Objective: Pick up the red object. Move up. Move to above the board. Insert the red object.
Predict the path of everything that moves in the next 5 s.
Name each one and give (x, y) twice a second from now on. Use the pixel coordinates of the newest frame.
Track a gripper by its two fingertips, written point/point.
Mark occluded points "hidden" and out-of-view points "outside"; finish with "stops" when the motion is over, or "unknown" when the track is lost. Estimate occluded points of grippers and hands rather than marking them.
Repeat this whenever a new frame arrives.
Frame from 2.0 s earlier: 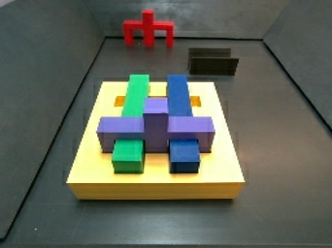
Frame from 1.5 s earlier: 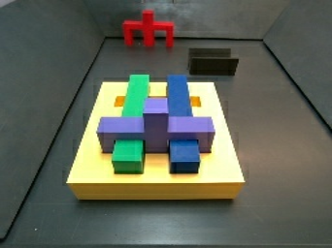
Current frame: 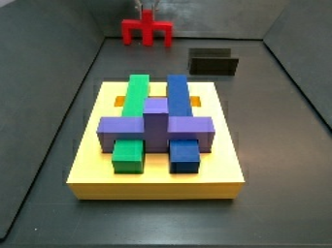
red three-pronged block: (147, 27) (148, 27) (148, 26) (149, 25) hidden hidden hidden hidden hidden (158, 6) (160, 28)

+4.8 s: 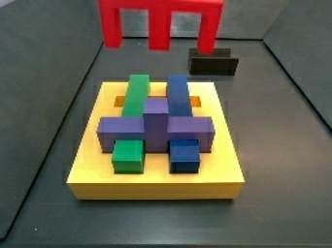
red three-pronged block: (160, 13) (159, 50) (159, 54) (159, 59) (159, 63) (159, 67) (160, 71) (158, 72) stops
robot gripper: outside (147, 34)/(173, 36) (147, 39)/(173, 41) (147, 45)/(173, 46) (147, 49)/(173, 50) (148, 53)/(173, 54) (149, 56)/(173, 58) (147, 58)/(171, 60) (146, 60)/(169, 61) stops

